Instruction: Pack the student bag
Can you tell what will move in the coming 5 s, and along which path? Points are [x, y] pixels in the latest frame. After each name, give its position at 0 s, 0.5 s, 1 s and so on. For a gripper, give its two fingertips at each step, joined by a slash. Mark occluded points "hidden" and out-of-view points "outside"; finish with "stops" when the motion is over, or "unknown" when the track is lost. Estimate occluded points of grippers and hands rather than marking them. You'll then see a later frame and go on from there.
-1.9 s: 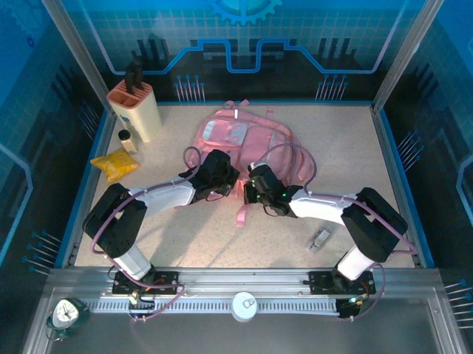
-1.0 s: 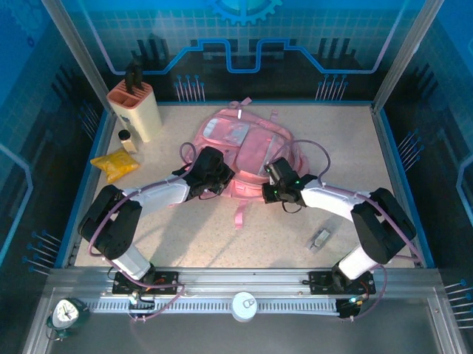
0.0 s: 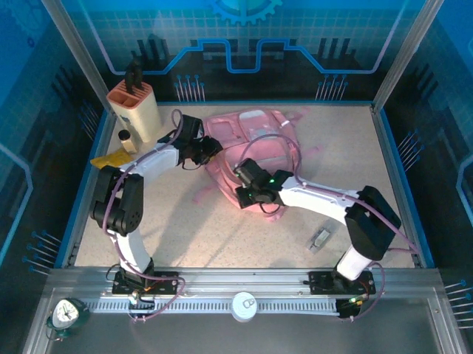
pink backpack: [251, 158] [248, 159] [244, 160] [241, 160] [243, 159] [242, 158] [237, 156] [233, 156] [229, 156] [226, 157] [223, 159]
robot's left gripper: [216, 155]/[221, 150] [224, 189]/[231, 180] [235, 185]/[235, 184] [204, 163]/[204, 163] [208, 188]/[216, 177] [221, 189]/[224, 183] [194, 175]/[194, 175] [184, 175]/[188, 170] [199, 180]/[213, 170] [207, 188]/[228, 177] [210, 189]/[234, 176]
robot's right gripper: [245, 195]/[245, 195] [240, 198]/[240, 198] [243, 198]/[244, 197] [263, 188]/[263, 188] [249, 193]/[249, 193] [250, 194]/[250, 194] [262, 180]/[262, 180] [257, 176]/[266, 174] [237, 162]/[247, 163] [239, 166]/[239, 166] [238, 165]/[238, 166]

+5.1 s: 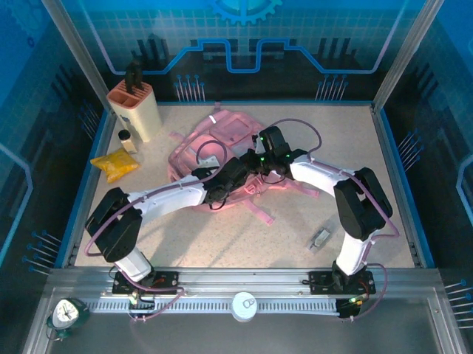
pink backpack: [223, 159] [223, 159] [222, 159] [221, 159] [227, 158] [238, 158] [246, 161] [248, 158] [244, 154] stops
robot's left gripper: [210, 189]/[234, 177] [211, 190]/[235, 177] [212, 186]/[226, 178] [218, 184]/[220, 184] [212, 178]/[213, 178] [234, 176]/[234, 176] [264, 181]/[264, 181] [230, 179]/[230, 179] [254, 184]/[254, 184] [255, 183]/[255, 183] [225, 178]/[226, 178]
robot's right gripper: [238, 166]/[238, 166] [237, 163]/[237, 164] [235, 163]/[235, 163] [235, 163]/[235, 163] [243, 156]/[243, 156] [254, 142]/[264, 149] [267, 166]/[271, 171] [272, 161]/[273, 161] [270, 136]/[279, 143] [262, 159]/[267, 163] [260, 160]/[265, 165]

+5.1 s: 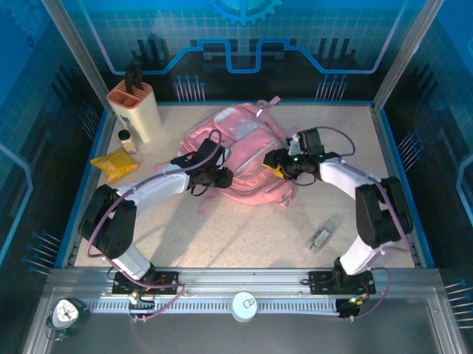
small clear plastic case: [323, 235] [323, 235] [323, 235] [315, 232] [313, 229] [310, 225] [307, 210] [303, 199] [296, 191] [287, 180] [275, 165]
robot's left gripper: [223, 178]/[229, 180] [237, 186]/[250, 187] [236, 189]/[250, 189] [236, 189]/[250, 189] [235, 193]/[250, 192] [234, 191]/[250, 191] [239, 163]/[257, 171] [244, 161]/[261, 174] [243, 161]/[259, 175] [245, 159]/[255, 167] [248, 156]/[248, 156]
robot's right gripper: [263, 163]/[272, 170] [301, 198]/[325, 211] [310, 229]/[335, 244] [299, 228]/[319, 239] [298, 231]/[318, 241] [300, 231]/[311, 236] [296, 213]/[308, 217] [295, 207]/[307, 209] [289, 202]/[300, 204] [282, 191]/[293, 192] [265, 171]/[275, 174]

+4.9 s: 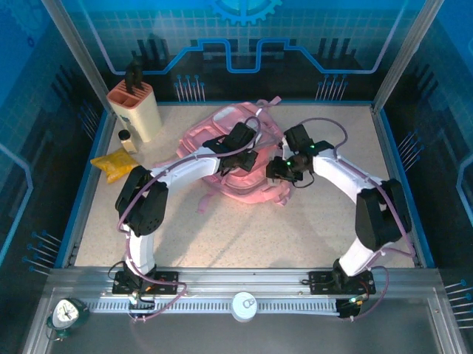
small clear plastic case: [276, 167] [269, 156] [260, 151] [251, 150] hidden hidden hidden hidden hidden hidden hidden
robot's left gripper: [247, 156]/[248, 157] [246, 149]/[247, 149] [248, 150]/[249, 150] [247, 149]/[248, 149] [233, 156]/[245, 153] [217, 168]/[225, 160] [223, 166]/[223, 166] [231, 166]/[231, 165] [230, 165]/[230, 165] [221, 161]/[221, 161] [224, 184]/[232, 175]
robot's right gripper: [269, 176]/[278, 178] [255, 160]/[269, 167] [255, 157]/[260, 160] [251, 155]/[254, 159] [264, 161]/[273, 164] [253, 178]/[266, 179] [241, 181]/[255, 181] [233, 184]/[242, 184] [243, 185]/[243, 185] [262, 183]/[262, 183] [252, 194]/[252, 194]

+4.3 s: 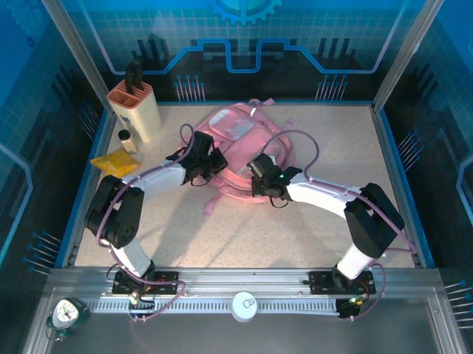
pink backpack: [241, 152] [238, 153] [235, 155] [231, 156] [231, 160] [230, 162] [229, 162] [224, 161] stops
robot's left gripper: [224, 164]/[224, 164] [214, 174]/[222, 165] [230, 182]/[231, 180] [212, 174]/[212, 174] [189, 162]/[189, 162] [205, 191]/[214, 181] [218, 181]/[218, 180] [202, 177]/[202, 177] [206, 175]/[206, 175] [207, 172]/[207, 172] [155, 168]/[178, 155]
robot's right gripper: [263, 185]/[263, 185] [252, 193]/[252, 193] [252, 193]/[253, 193] [266, 175]/[267, 174] [243, 194]/[243, 194] [241, 198]/[241, 198] [243, 196]/[243, 196] [274, 176]/[274, 175] [239, 190]/[247, 184] [245, 176]/[254, 171] [303, 154]/[330, 156]

